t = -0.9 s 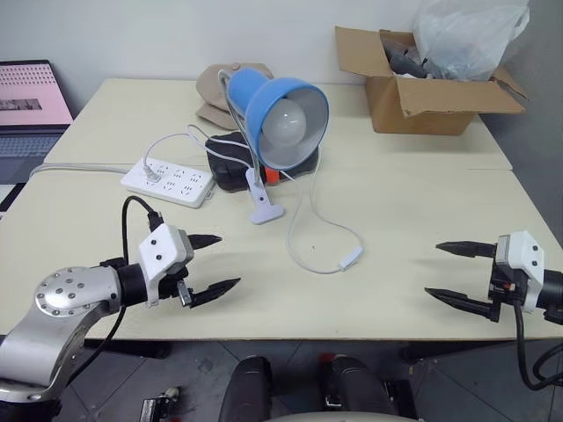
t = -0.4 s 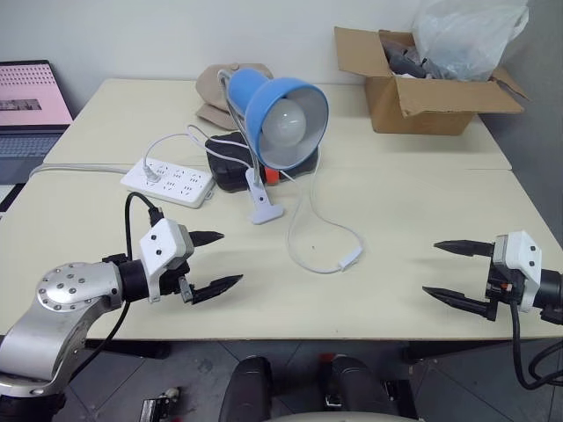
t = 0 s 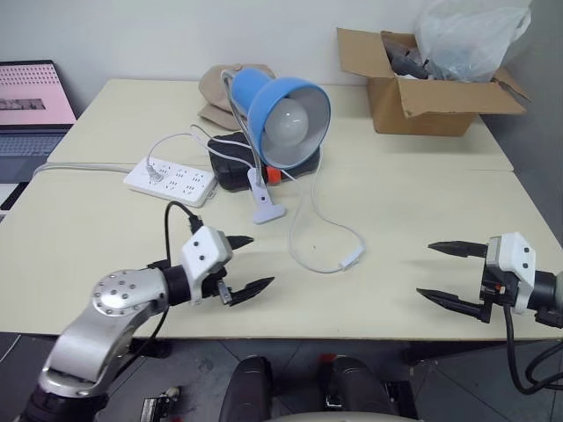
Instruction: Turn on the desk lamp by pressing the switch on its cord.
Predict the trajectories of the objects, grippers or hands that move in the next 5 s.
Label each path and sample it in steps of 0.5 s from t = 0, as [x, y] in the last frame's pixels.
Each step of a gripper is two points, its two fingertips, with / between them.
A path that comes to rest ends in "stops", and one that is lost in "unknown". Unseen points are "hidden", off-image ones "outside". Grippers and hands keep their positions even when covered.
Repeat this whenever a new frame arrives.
white inline cord switch: [353, 258] [353, 258] [353, 258] [356, 249] [339, 234] [309, 246] [307, 252] [307, 255] [306, 257] [306, 254] [315, 235]
left gripper: [254, 239]/[275, 277] [317, 235]/[336, 271] [332, 242]/[352, 275] [341, 252]/[351, 261] [325, 238]/[332, 244] [292, 247]/[298, 258] [290, 252]/[296, 263] [291, 255]/[296, 266] [289, 254]/[294, 266] [290, 252]/[295, 264] [302, 234]/[306, 243]
right gripper: [428, 246]/[416, 289] [422, 257]/[406, 297] [424, 259]/[405, 299] [421, 256]/[402, 296] [417, 258]/[398, 299] [369, 227]/[355, 273] [327, 231]/[320, 274] [310, 237]/[307, 268] [309, 249]/[309, 265] [308, 237]/[308, 258] [341, 225]/[336, 264]

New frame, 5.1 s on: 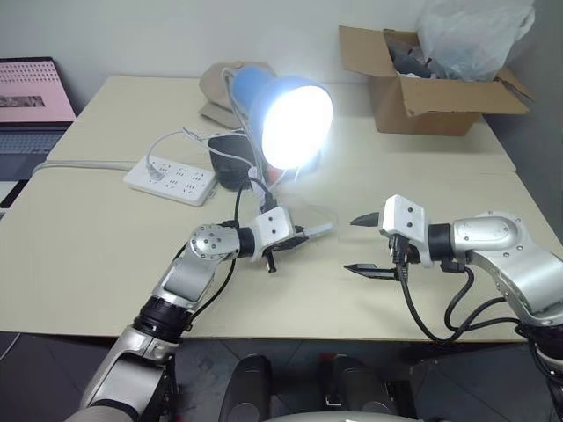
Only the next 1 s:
left gripper: [304, 229]/[309, 238] [312, 230]/[318, 251] [275, 226]/[286, 258]
right gripper: [349, 223]/[343, 266] [363, 235]/[351, 277] [378, 223]/[364, 263]

